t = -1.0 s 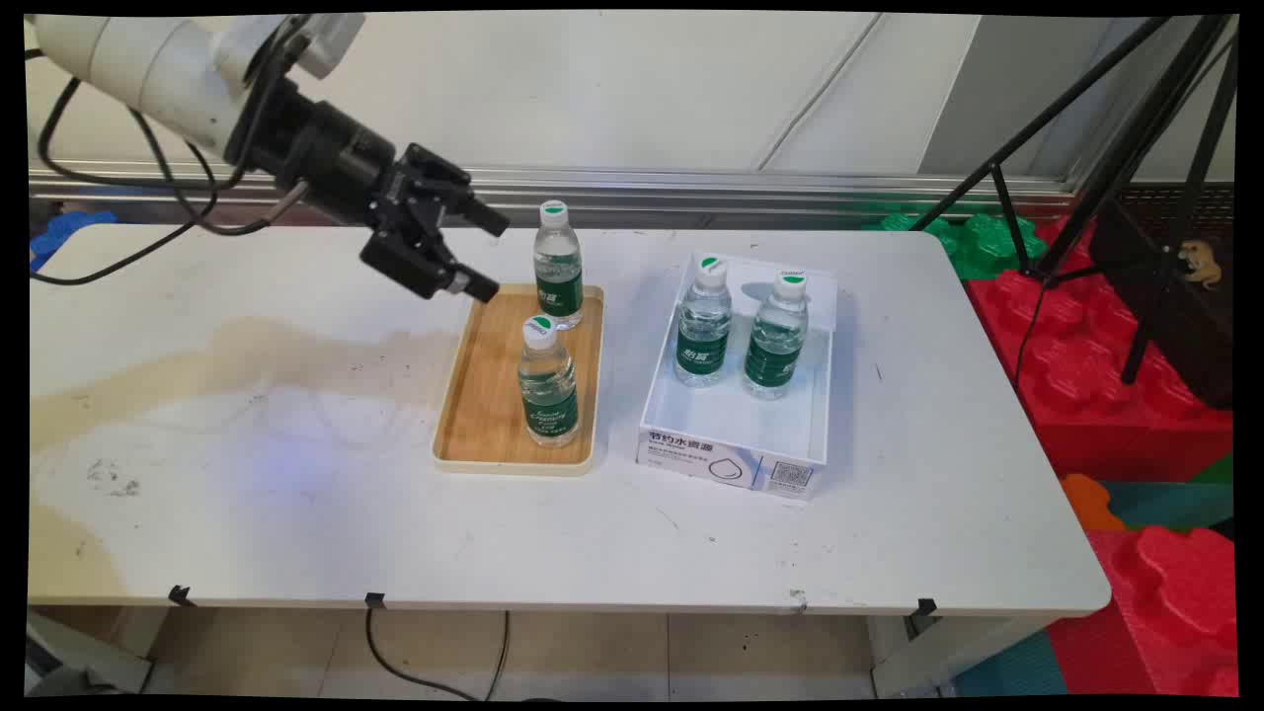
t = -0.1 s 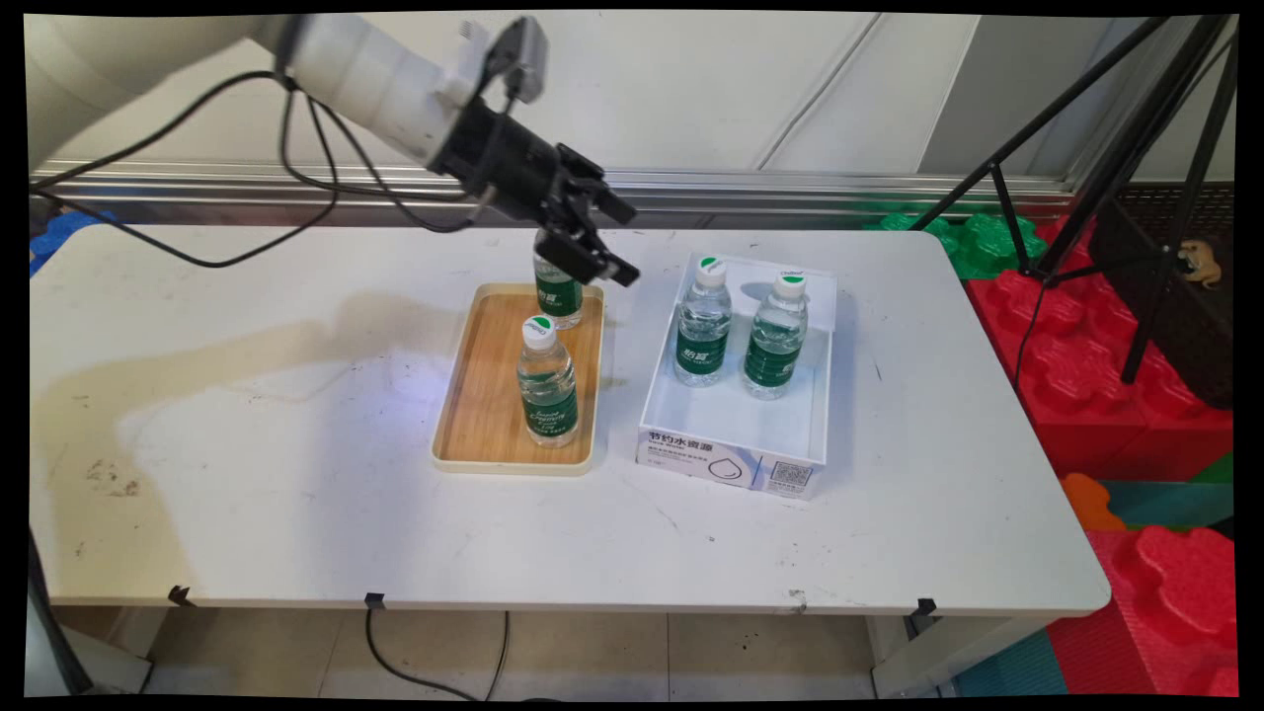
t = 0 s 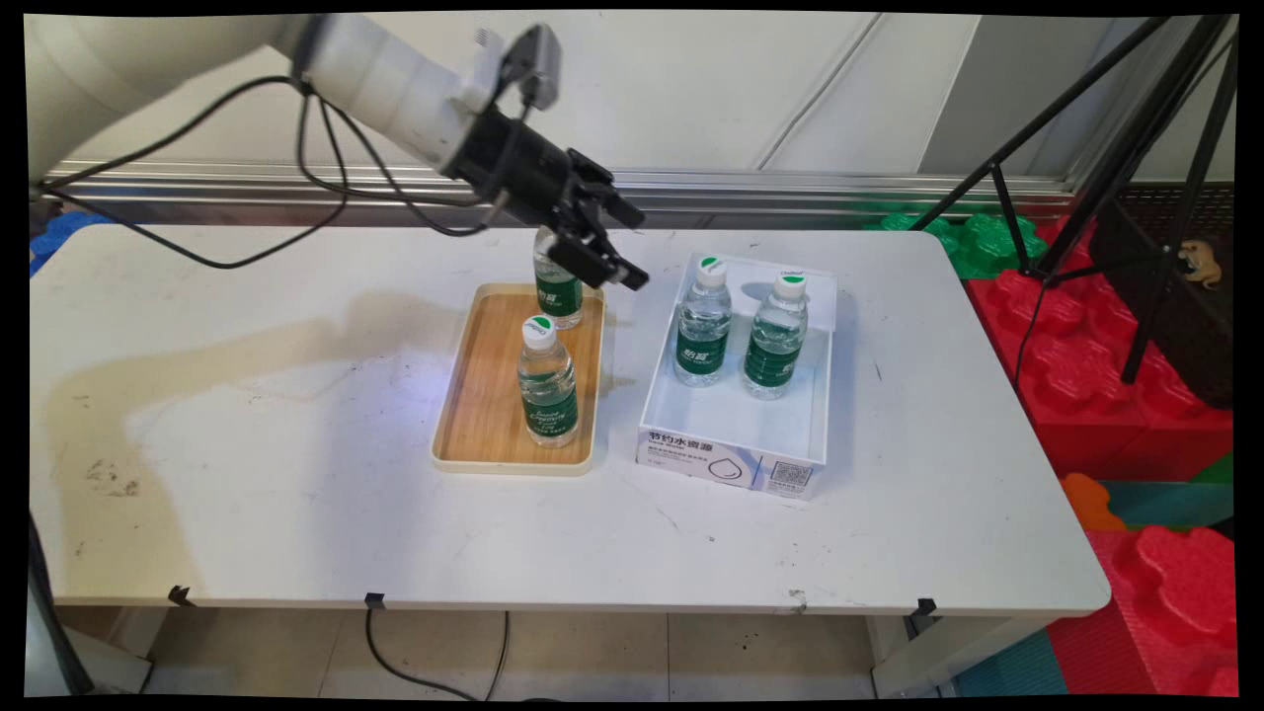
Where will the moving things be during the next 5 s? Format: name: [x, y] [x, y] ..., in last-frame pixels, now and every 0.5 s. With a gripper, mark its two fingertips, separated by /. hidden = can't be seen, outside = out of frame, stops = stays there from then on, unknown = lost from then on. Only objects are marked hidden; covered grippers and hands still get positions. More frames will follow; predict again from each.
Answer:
water bottle with green label: [703, 322] [703, 322] [703, 322] [711, 322] [714, 322] [711, 302] [692, 273] [637, 250] [576, 229] [514, 214] [467, 232]
black robot gripper: [644, 282]/[640, 221] [691, 314]/[685, 256] [711, 340]/[703, 282] [726, 347]/[716, 290] [732, 342]/[724, 297] [729, 321]/[723, 278] [708, 294]/[706, 249] [653, 273]/[653, 226] [593, 253]/[595, 205] [532, 240]/[536, 191] [483, 257]/[489, 208]

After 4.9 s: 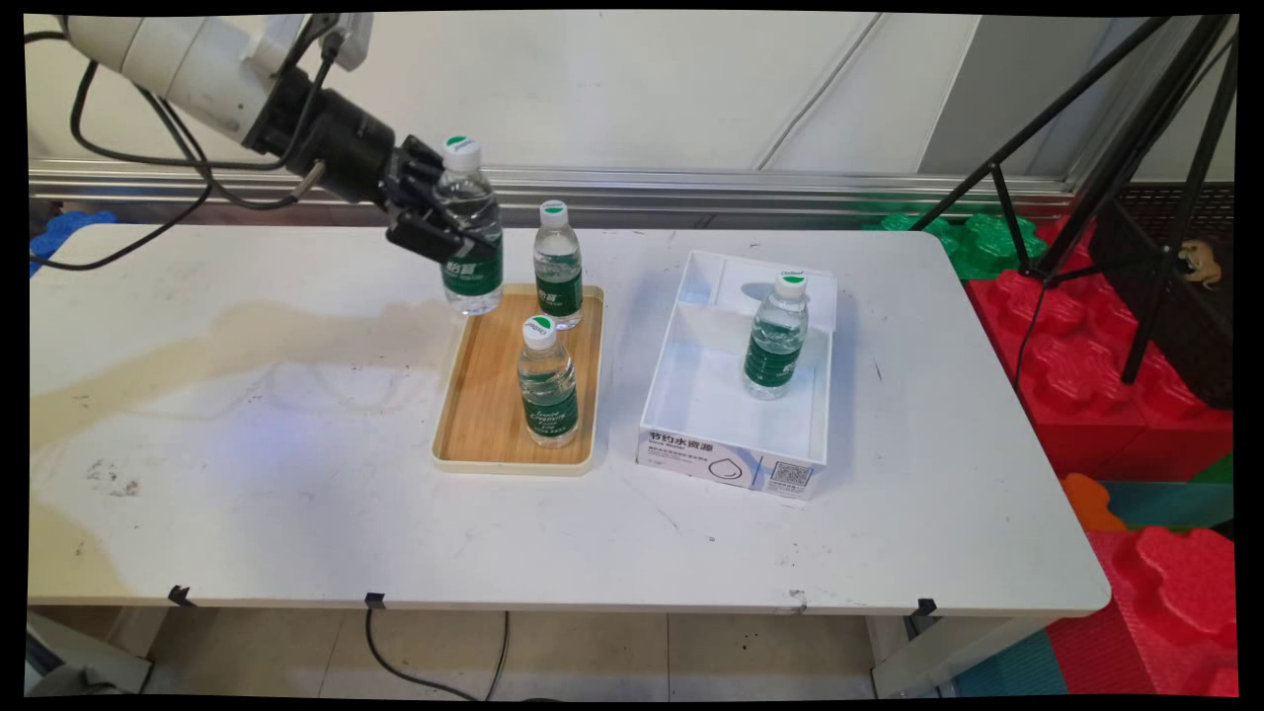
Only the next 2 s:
water bottle with green label: [468, 229] [459, 249] [464, 255] [475, 260] [486, 265]
black robot gripper: [484, 255]/[490, 205] [477, 270]/[481, 224] [483, 273]/[485, 230] [492, 278]/[494, 237] [502, 282]/[504, 243]

